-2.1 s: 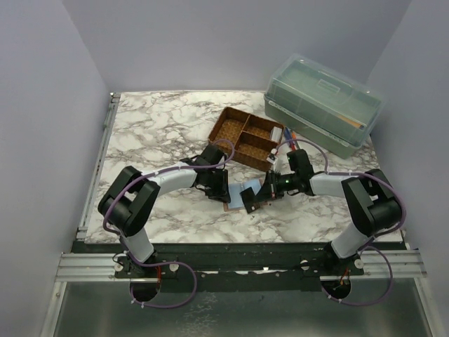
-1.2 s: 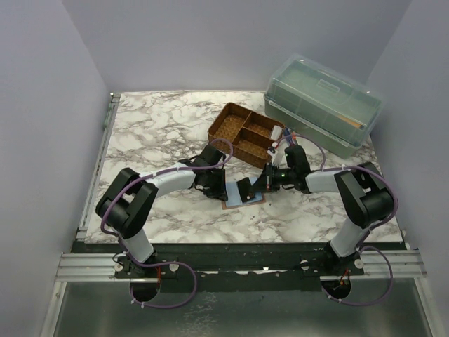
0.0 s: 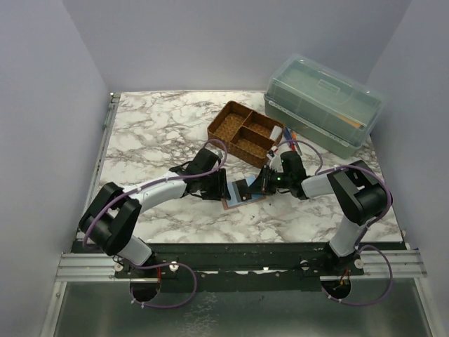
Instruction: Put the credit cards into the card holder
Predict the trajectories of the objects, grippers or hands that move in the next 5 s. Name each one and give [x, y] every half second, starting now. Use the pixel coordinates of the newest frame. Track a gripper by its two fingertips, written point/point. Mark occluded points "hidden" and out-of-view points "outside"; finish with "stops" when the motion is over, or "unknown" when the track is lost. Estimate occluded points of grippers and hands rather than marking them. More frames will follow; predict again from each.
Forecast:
brown wicker basket: [246, 133] [245, 133] [245, 132] [245, 132] [245, 132] [245, 132] [245, 132] [245, 132] [248, 133] [255, 135] [255, 135]
black credit card: [243, 190] [240, 191] [234, 193] [234, 197] stops
grey card with black stripe: [276, 133] [275, 133] [274, 133] [274, 133] [274, 133] [274, 133] hidden [274, 133] hidden hidden [280, 141]
robot's left gripper: [221, 198]/[230, 198] [220, 200]/[223, 200] [221, 201]/[224, 201] [221, 203]/[223, 203] [222, 206]/[224, 205] [204, 189]/[221, 186] [221, 157]/[241, 159] [219, 165]/[238, 169] [220, 166]/[239, 172] stops
robot's right gripper: [247, 191]/[247, 191] [244, 190]/[245, 190] [238, 194]/[240, 194] [239, 196]/[243, 197] [234, 197]/[239, 199] [242, 182]/[255, 183] [264, 131]/[283, 137] [264, 115]/[275, 119] [269, 134]/[278, 136] [274, 135]/[286, 137] [272, 131]/[286, 137]

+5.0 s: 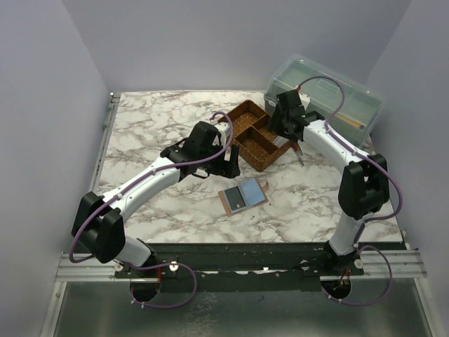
brown wicker basket: [255, 135] [255, 135] [248, 143] [239, 154] [240, 154] [240, 154] [242, 153] [242, 152] [241, 152] stops
grey card with black stripe: [280, 141] hidden hidden [241, 140] [240, 141] stops
robot's left gripper: [221, 168]/[240, 173] [221, 168]/[240, 173] [221, 168]/[239, 173] [221, 168]/[239, 174] [218, 167]/[237, 171] [218, 167]/[237, 171] [218, 167]/[237, 171] [218, 167]/[237, 171] [199, 150]/[218, 146] [201, 152]/[211, 150] [203, 145]/[203, 144]
robot's right gripper: [272, 130]/[287, 136] [270, 155]/[281, 158] [266, 152]/[269, 153] [261, 137]/[275, 137] [250, 126]/[259, 125] [248, 138]/[260, 133] [258, 132]/[258, 132] [254, 132]/[257, 131] [244, 139]/[254, 136] [244, 133]/[261, 131] [246, 133]/[262, 130]

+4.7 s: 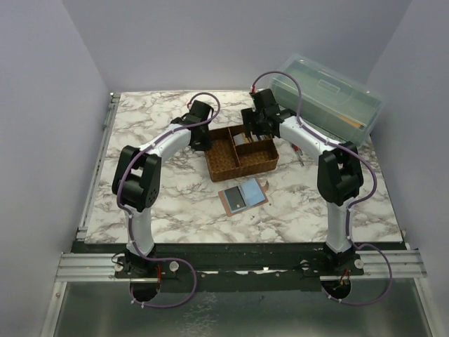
brown wicker basket: [241, 152] [235, 152] [230, 151] [230, 151] [230, 151] [229, 152] [227, 148] [225, 143] [227, 144] [227, 147] [231, 150]
grey card with black stripe: [239, 140] [236, 140] [234, 141] [234, 141] [233, 142] [233, 142] [233, 138] [233, 132] hidden [246, 139] [246, 139]
robot's left gripper: [205, 149]/[208, 149] [200, 138]/[200, 138] [200, 137]/[201, 137] [201, 138]/[201, 138] [201, 138]/[201, 138] [198, 139]/[198, 139] [200, 137]/[200, 137] [200, 122]/[201, 122] [209, 120]/[209, 120] [205, 124]/[206, 124] [203, 129]/[204, 129]
robot's right gripper: [246, 133]/[262, 130] [243, 135]/[259, 133] [241, 139]/[263, 138] [246, 135]/[268, 134] [247, 142]/[266, 142] [261, 137]/[264, 137] [246, 128]/[268, 128] [233, 140]/[247, 143] [235, 138]/[249, 143] [244, 140]/[253, 142] [246, 137]/[255, 139]

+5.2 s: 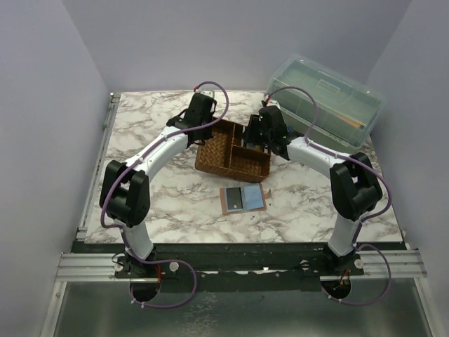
grey card with black stripe: [246, 138] [252, 128] [250, 131] [249, 133] [248, 135] [248, 131] [248, 131] [248, 132] [249, 134] [255, 139] [255, 140]
robot's left gripper: [205, 133]/[205, 133] [205, 139]/[205, 139] [199, 138]/[213, 135] [230, 133]/[241, 128] [242, 139]/[245, 137] [244, 137]/[244, 137] [244, 136]/[244, 136] [244, 136]/[244, 136] [242, 141]/[245, 138] [240, 144]/[244, 140] [241, 139]/[250, 136]
robot's right gripper: [246, 135]/[255, 136] [251, 121]/[259, 123] [248, 124]/[255, 126] [245, 128]/[252, 131] [244, 129]/[251, 133] [252, 132]/[259, 138] [250, 131]/[253, 136] [250, 137]/[250, 137] [253, 138]/[253, 138] [259, 143]/[259, 143] [259, 143]/[259, 143]

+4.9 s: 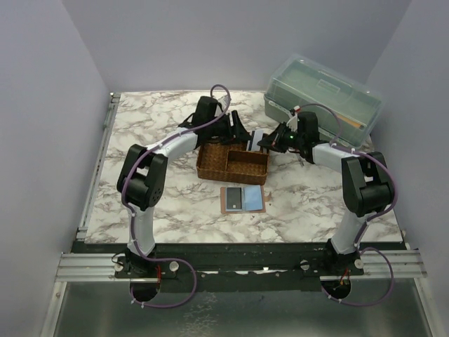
grey card with black stripe: [255, 140] [255, 133] [253, 134] [253, 134] [253, 133] [252, 134] [254, 136] [258, 138] [260, 147] [262, 159] [265, 181]
grey card with black stripe: hidden hidden hidden hidden hidden [249, 136] [248, 136] [246, 138] [243, 141] [239, 145] hidden
robot's left gripper: [240, 140]/[249, 137] [233, 129]/[238, 125] [240, 128]/[242, 126] [242, 128]/[243, 126] [244, 126]/[244, 126] [242, 128]/[242, 128] [240, 130]/[240, 130] [237, 131]/[237, 131] [244, 133]/[245, 132] [233, 140]/[244, 133] [243, 194]/[255, 194]
robot's right gripper: [259, 144]/[259, 144] [260, 137]/[260, 137] [259, 137]/[259, 137] [259, 137]/[259, 137] [258, 136]/[258, 136] [258, 138]/[258, 138] [259, 139]/[259, 139] [262, 140]/[262, 140] [268, 132]/[268, 132] [270, 147]/[270, 147] [271, 194]/[271, 194]

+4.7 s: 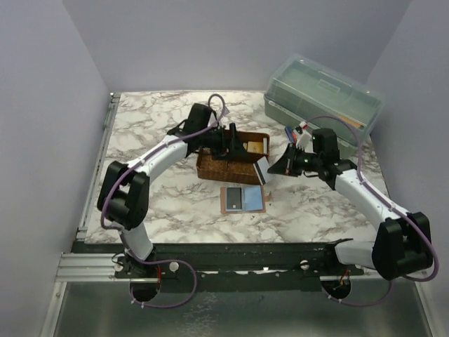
grey card with black stripe: [262, 171] [267, 190] [271, 207] [268, 207] [259, 206] [252, 202] [249, 201] [252, 204] stops
robot's left gripper: [235, 159]/[248, 155] [237, 198]/[250, 198] [235, 198]/[248, 197] [234, 198]/[247, 198] [223, 196]/[236, 193] [216, 192]/[228, 186] [234, 192]/[237, 191] [231, 199]/[232, 198] stops
robot's right gripper: [269, 170]/[269, 170] [270, 203]/[270, 203] [273, 204]/[273, 204] [271, 206]/[271, 206] [262, 203]/[262, 203] [248, 202]/[248, 202] [249, 201]/[249, 201] [256, 203]/[256, 203] stops

